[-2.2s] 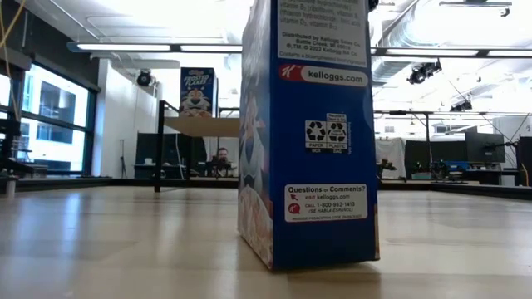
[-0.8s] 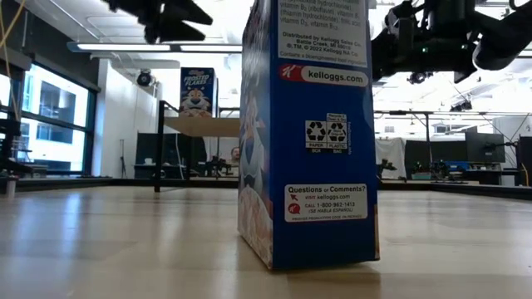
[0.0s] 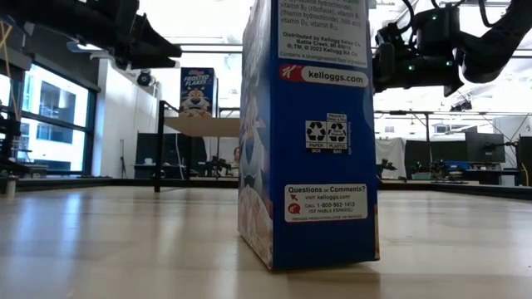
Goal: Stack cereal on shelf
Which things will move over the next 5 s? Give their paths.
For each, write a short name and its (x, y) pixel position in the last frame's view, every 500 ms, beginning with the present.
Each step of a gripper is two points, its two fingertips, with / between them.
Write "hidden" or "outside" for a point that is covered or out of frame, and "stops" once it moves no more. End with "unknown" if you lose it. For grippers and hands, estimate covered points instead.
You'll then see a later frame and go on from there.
robot's right gripper: (329, 80)/(329, 85) (331, 88)/(332, 93) (331, 88)/(332, 93) (331, 91)/(332, 95) (331, 94)/(333, 98) (331, 94)/(333, 99) (333, 90)/(336, 97) (338, 93)/(343, 100) (339, 94)/(344, 100) (346, 89)/(352, 95) (362, 68)/(366, 78)

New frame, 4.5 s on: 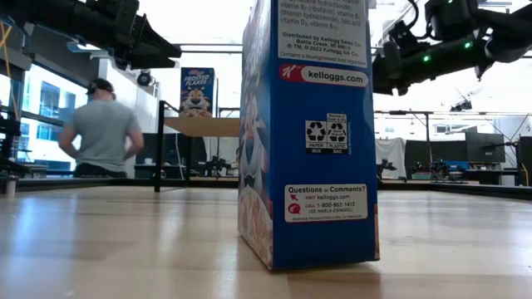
robot's left gripper: (176, 64)/(182, 56) (176, 64)/(182, 56) (176, 64)/(182, 56) (176, 63)/(182, 57) (176, 63)/(182, 56) (176, 62)/(183, 51) (179, 56)/(185, 44) (180, 49)/(186, 34) stops
robot's right gripper: (346, 89)/(352, 95) (362, 68)/(366, 78) (362, 28)/(362, 48) (362, 19)/(354, 43) outside (330, 1)/(296, 5) outside outside outside outside outside

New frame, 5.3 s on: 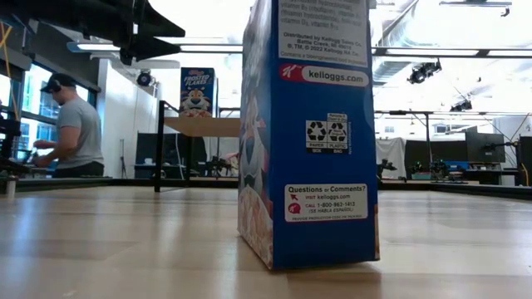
blue Frosted Flakes cereal box: (303, 116) (303, 116) (303, 116) (303, 116) (290, 108) (268, 95) (247, 82) (240, 76) (243, 74) (247, 72) (250, 71)
robot's right gripper: outside outside/(321, 2) (270, 0)/(331, 51) (249, 16)/(317, 70) (255, 68)/(342, 121) (270, 82)/(326, 117) (272, 79)/(302, 102) (228, 41)/(247, 60) (234, 45)/(244, 57) (250, 68)/(254, 76) (251, 61)/(252, 71)

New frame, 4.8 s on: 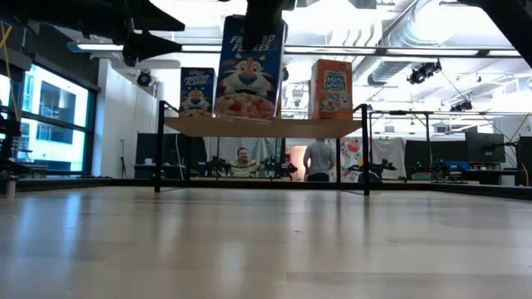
blue Frosted Flakes cereal box: (250, 70) (250, 73) (246, 79) (234, 74) (229, 73) (225, 71) (220, 70) (220, 68) (218, 63) (212, 51) (202, 55)
robot's left gripper: (183, 47)/(186, 29) (185, 41)/(183, 25) (192, 52)/(186, 33) (207, 64)/(200, 47) (216, 78)/(211, 64) (218, 76)/(214, 63) (217, 73)/(215, 64) (217, 72)/(214, 63) (217, 70)/(214, 61) (211, 50)/(209, 40) (197, 55)/(198, 47)
robot's right gripper: (251, 62)/(253, 71) (251, 65)/(252, 74) (246, 72)/(247, 79) (236, 67)/(238, 76) (232, 64)/(234, 73) (223, 59)/(225, 69) (223, 60)/(226, 69) (223, 58)/(227, 70) (229, 41)/(233, 61) outside/(248, 9) (266, 11)/(265, 29)

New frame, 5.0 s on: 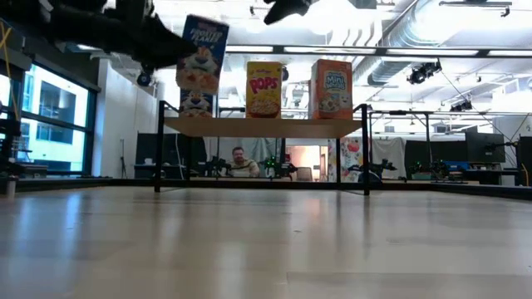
blue Frosted Flakes cereal box: (202, 55) (198, 67) (193, 79) (195, 84) (197, 85) (198, 85) (196, 86) (195, 86) (190, 86) stops
robot's left gripper: (197, 55)/(198, 47) (189, 78)/(192, 73) (187, 78)/(190, 74) (189, 83)/(191, 79) (191, 86)/(194, 83) (191, 86)/(194, 82) (190, 86)/(193, 83) (189, 87)/(194, 82) (188, 89)/(194, 83) (190, 87)/(197, 80) (193, 80)/(199, 72)
robot's right gripper: (266, 11)/(265, 29) (276, 5)/(275, 30) outside/(272, 27) outside/(272, 25) stops

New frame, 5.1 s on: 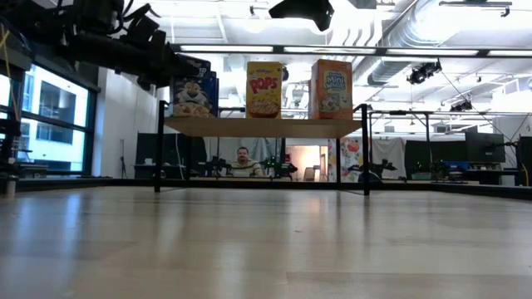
robot's left gripper: (193, 79)/(199, 72) (185, 56)/(191, 47) (177, 36)/(181, 24) (173, 52)/(173, 40) (166, 78)/(171, 70) (176, 82)/(183, 75) (171, 72)/(180, 65) (175, 42)/(179, 32) (187, 68)/(191, 60) (188, 91)/(196, 88) (188, 93)/(198, 91)

